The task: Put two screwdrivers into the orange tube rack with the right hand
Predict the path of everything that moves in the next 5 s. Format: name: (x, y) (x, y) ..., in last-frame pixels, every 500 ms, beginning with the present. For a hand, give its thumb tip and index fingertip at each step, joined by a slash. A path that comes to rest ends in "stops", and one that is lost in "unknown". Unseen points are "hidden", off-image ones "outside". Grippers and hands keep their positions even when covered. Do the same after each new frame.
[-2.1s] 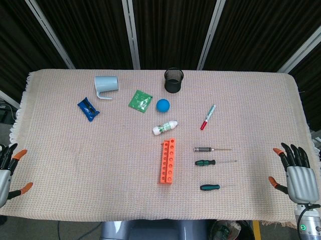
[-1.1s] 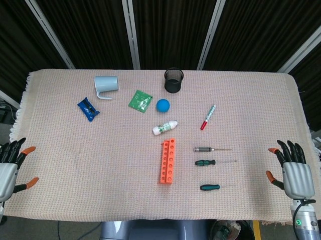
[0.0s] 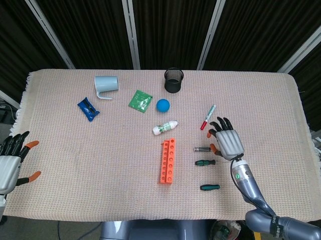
black and silver screwdriver: (208, 149) (208, 149) (208, 150) (208, 150) (208, 148) (208, 147) (207, 143) (200, 139) (187, 140) (178, 149) (171, 160)
right robot hand: (211, 145)/(208, 137) (205, 149)/(201, 141) (202, 151)/(198, 144) (199, 151)/(197, 146) (199, 150)/(197, 145) (199, 149)/(198, 144) (200, 146)/(198, 141) (196, 141)/(196, 134) (187, 142)/(187, 135) (178, 151)/(177, 142) (172, 162)/(171, 152)

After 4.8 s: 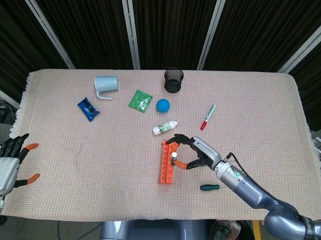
black and silver screwdriver: (173, 160) (167, 161) (170, 160) (172, 160) (174, 164) (174, 166) (173, 169) (170, 171) stops
right robot hand: (175, 161)/(173, 151) (168, 163)/(167, 153) (170, 161)/(169, 151) (173, 162)/(171, 152) (175, 166)/(174, 157) (175, 169)/(174, 160) (173, 172)/(171, 163) (170, 174)/(168, 166) stops

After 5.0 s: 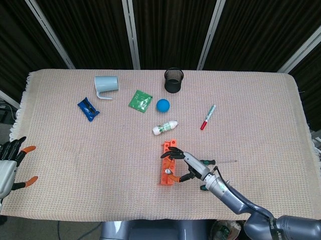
black and silver screwdriver: (169, 172) (168, 170) (167, 175) (164, 178) stops
right robot hand: (169, 175)/(167, 167) (168, 175)/(166, 166) (168, 181)/(165, 167) (168, 179)/(164, 161) (174, 172)/(170, 149) (186, 170)/(181, 154) (208, 161)/(203, 149) (216, 161)/(210, 152) (215, 166)/(209, 156) (213, 169)/(207, 159) (209, 168)/(204, 159)

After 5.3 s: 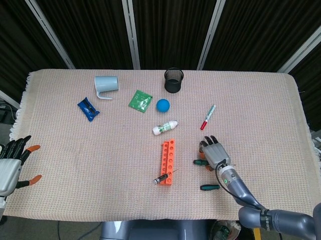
green and black screwdriver: (208, 163) (208, 166) (208, 167) (207, 166) (204, 160) (198, 148) (191, 141) (185, 140) (182, 141) (180, 140) (178, 143)
right robot hand: (207, 166)/(202, 157) (207, 170)/(203, 162) (207, 170)/(202, 163) (205, 170)/(200, 162) (202, 164)/(199, 156) (196, 153)/(195, 143) (190, 146)/(190, 136) (183, 145)/(183, 135) (181, 145)/(181, 136) (179, 144)/(179, 135) (177, 147)/(176, 138)

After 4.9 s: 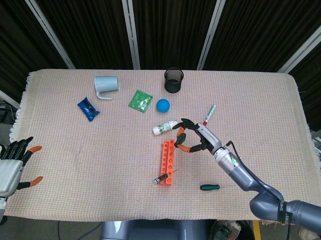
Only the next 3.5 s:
green and black screwdriver: (179, 141) (174, 148) (172, 149) (171, 152) stops
left robot hand: (43, 177)/(42, 147) (43, 178)/(42, 148) (43, 178)/(42, 148) (43, 178)/(42, 148) (42, 178)/(41, 148) (41, 178)/(39, 147) (39, 178)/(36, 147) (36, 176)/(32, 145)
right robot hand: (178, 145)/(178, 136) (173, 152)/(172, 142) (171, 154)/(169, 144) (170, 158)/(167, 148) (170, 161)/(167, 149) (173, 159)/(168, 137) (197, 144)/(193, 120) (233, 136)/(231, 117)

